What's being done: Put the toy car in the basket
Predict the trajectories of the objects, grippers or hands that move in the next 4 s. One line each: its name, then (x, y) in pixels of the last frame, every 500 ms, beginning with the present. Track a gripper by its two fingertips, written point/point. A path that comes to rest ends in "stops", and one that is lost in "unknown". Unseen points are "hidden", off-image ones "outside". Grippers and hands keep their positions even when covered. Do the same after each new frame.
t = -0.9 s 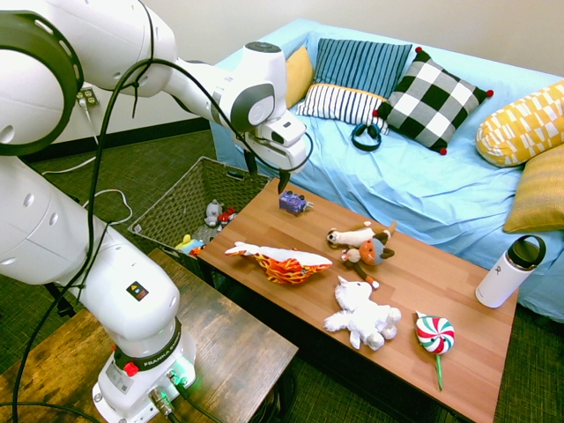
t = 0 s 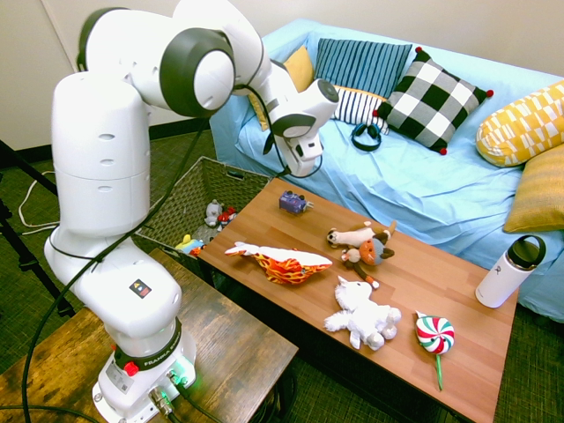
purple toy car: (294, 203) (294, 203) (294, 203) (294, 202) (294, 201) (293, 200) (272, 179) (225, 162) (224, 172)
robot gripper: (264, 154)/(276, 177) (270, 171)/(279, 194) (276, 186)/(282, 209) (280, 189)/(286, 208) (284, 192)/(289, 208) (286, 193)/(291, 206) (267, 172)/(273, 183) (218, 156)/(226, 165) (217, 167)/(225, 174)

